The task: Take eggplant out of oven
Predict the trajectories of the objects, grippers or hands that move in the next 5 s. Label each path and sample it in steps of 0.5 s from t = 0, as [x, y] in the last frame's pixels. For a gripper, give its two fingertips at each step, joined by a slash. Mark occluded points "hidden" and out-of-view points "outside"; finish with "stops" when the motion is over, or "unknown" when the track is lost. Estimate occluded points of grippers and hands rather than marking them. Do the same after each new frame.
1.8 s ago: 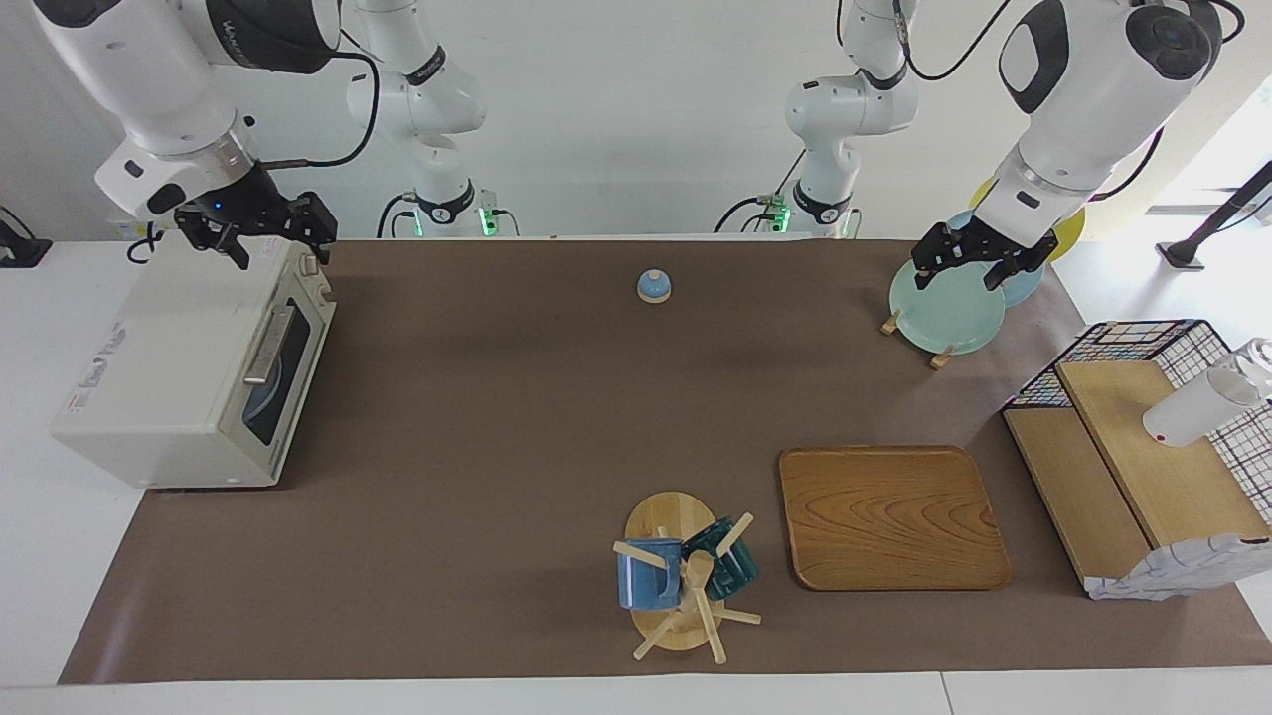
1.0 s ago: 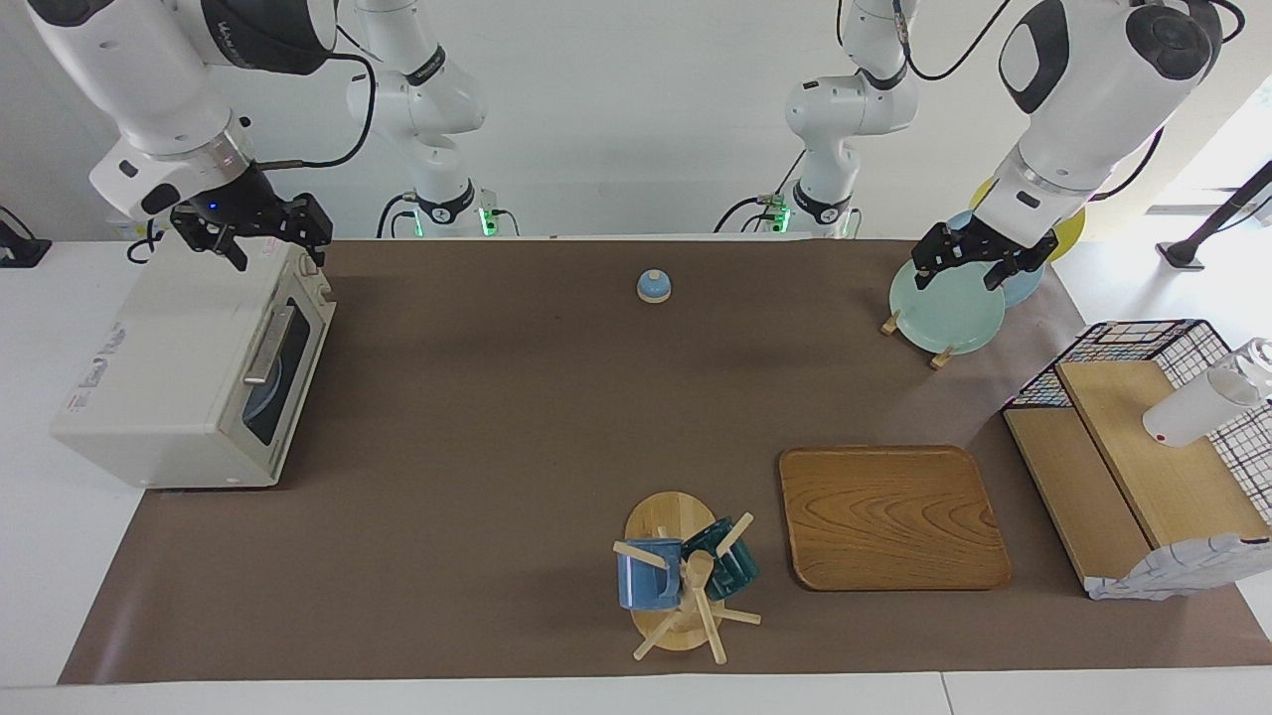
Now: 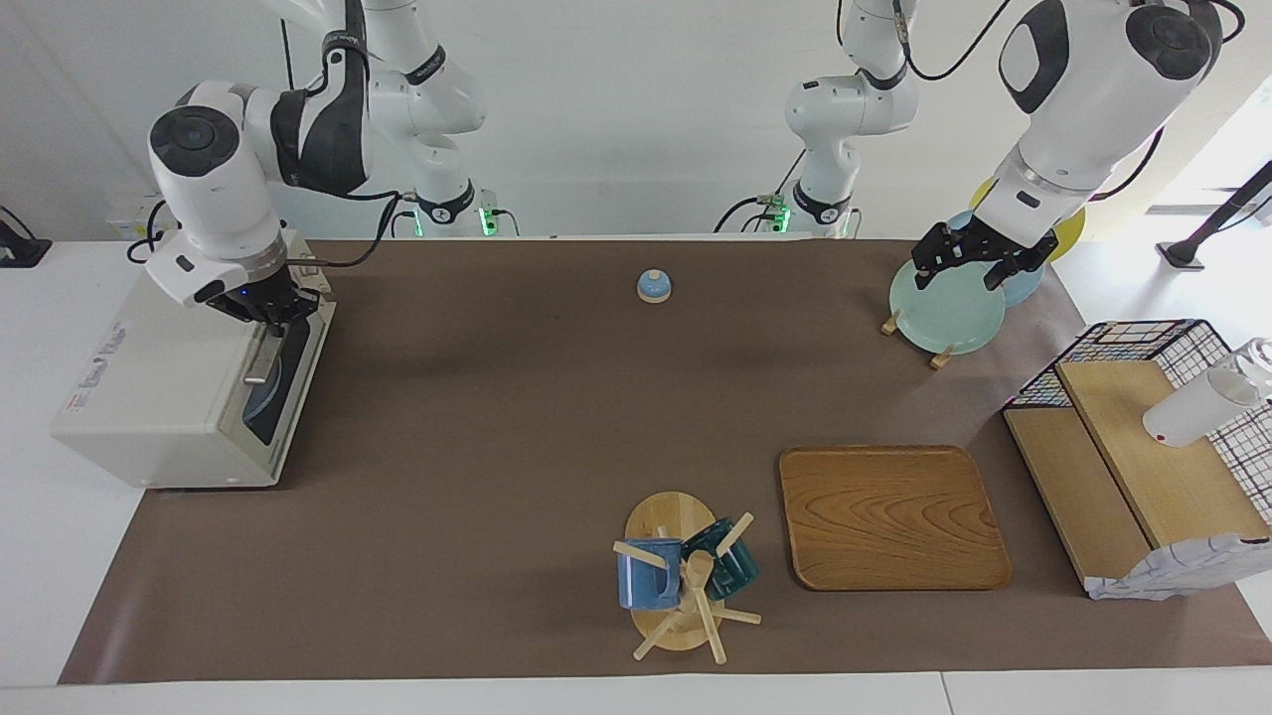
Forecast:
toaster oven door: [284, 371] [284, 371] [298, 369] [328, 386] [344, 398] stops
light blue plate: [276, 385] [276, 385] [276, 385] [276, 385] [277, 385] [281, 386] [282, 387] [281, 383] [370, 378] [529, 376] [638, 377]
dark purple eggplant: hidden hidden hidden [258, 381] [262, 384] [264, 386] [264, 387] [267, 384] [355, 377] [520, 374] [632, 375]
robot's right gripper: [276, 331]/[277, 331] [270, 337]/[270, 337] [309, 352]/[310, 352] [381, 391]/[381, 391] [402, 413]/[402, 413] [391, 400]/[400, 400] [318, 371]/[345, 374] [338, 376]/[344, 376] [403, 371]/[404, 371] [588, 362]/[590, 362] [690, 379]/[692, 379]

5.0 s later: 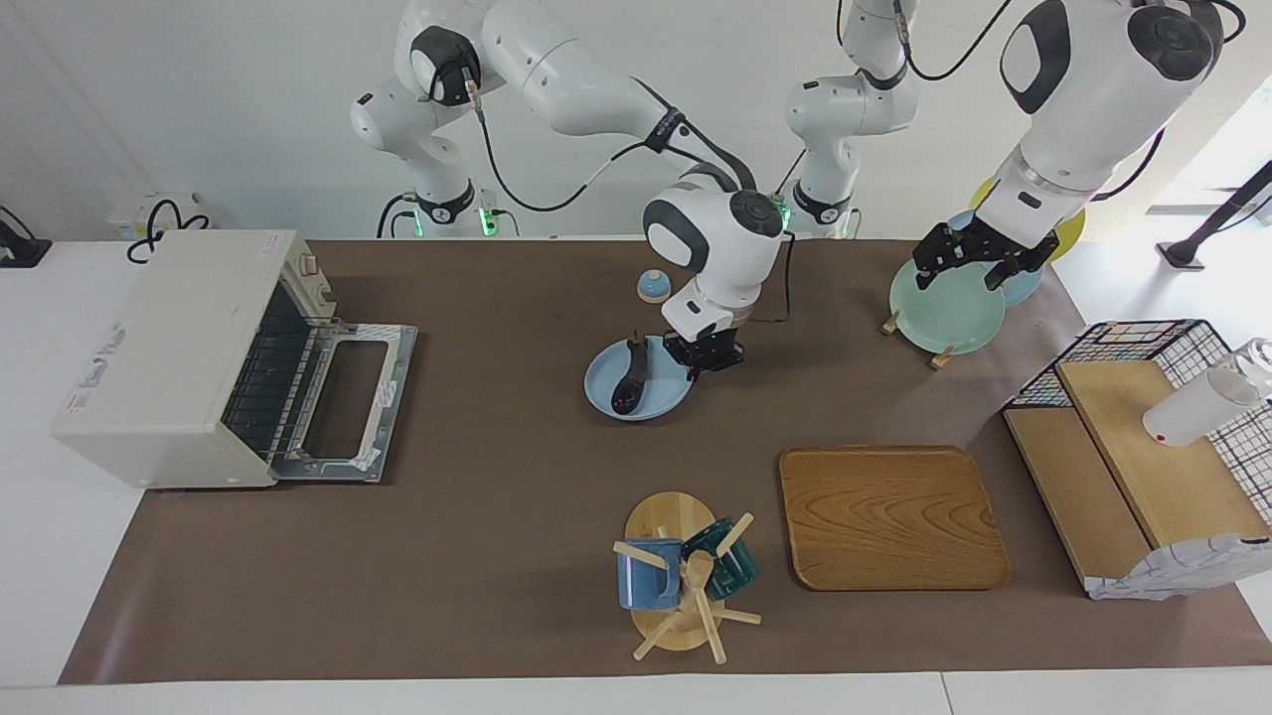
toaster oven door: [346, 401] [346, 401] [346, 401] [346, 401] [346, 401] [343, 393] [313, 378] [289, 370] stops
dark purple eggplant: [632, 375] [651, 390] [652, 391] [652, 391] [652, 391] [652, 391] [652, 391] [652, 393] [691, 405] [818, 443] [903, 493]
robot's left gripper: [925, 284]/[989, 283] [930, 285]/[994, 284] [889, 302]/[954, 303] [694, 347]/[753, 352] [631, 377]/[683, 387] [626, 380]/[677, 390] [623, 382]/[673, 391] [634, 388]/[661, 393] [653, 395]/[671, 398] [809, 426]/[829, 426] [899, 496]/[917, 494]
robot's right gripper: [690, 379]/[692, 379] [656, 380]/[672, 384] [486, 395]/[487, 395] [426, 403]/[427, 403] [408, 400]/[409, 400] [401, 399]/[401, 399] [330, 360]/[331, 360] [287, 323]/[288, 323] [306, 302]/[313, 302] [290, 284]/[344, 280] [291, 284]/[360, 278]

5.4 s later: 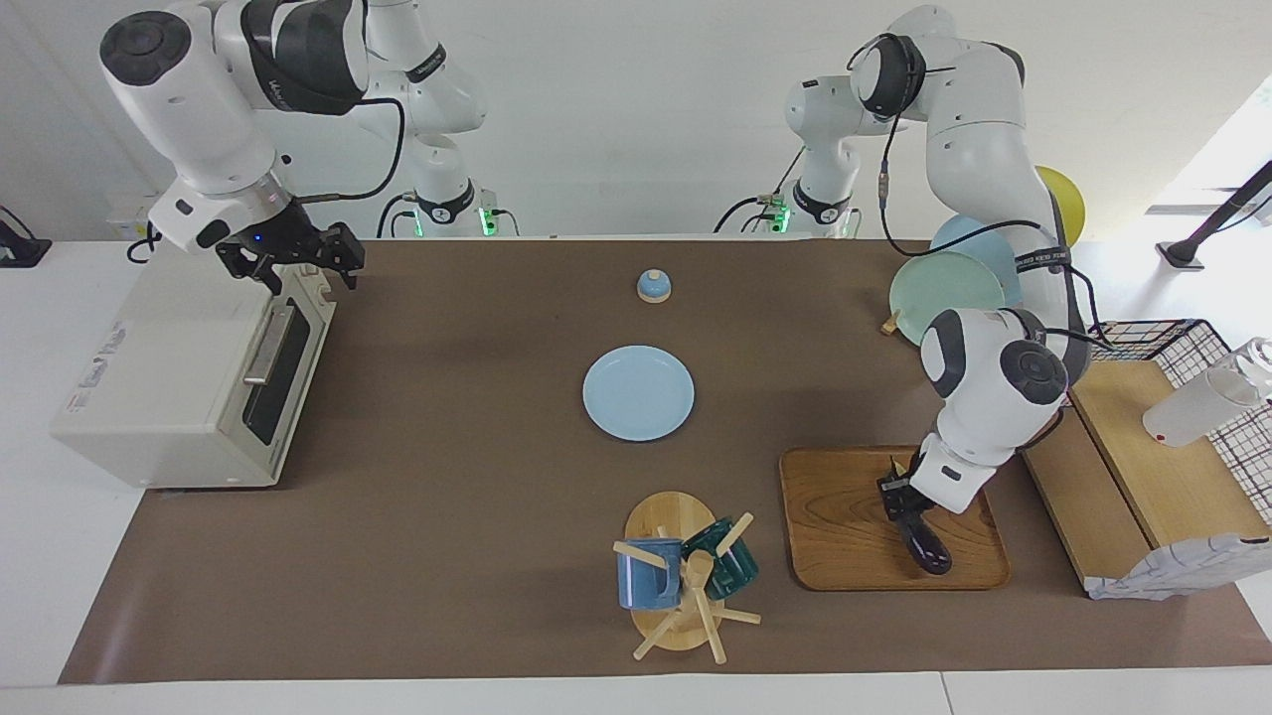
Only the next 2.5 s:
robot's left gripper: [896, 516]/[914, 514] [887, 510]/[927, 507] [947, 451]/[1007, 443] [963, 313]/[1028, 304] [922, 295]/[983, 288] [916, 289]/[978, 284]

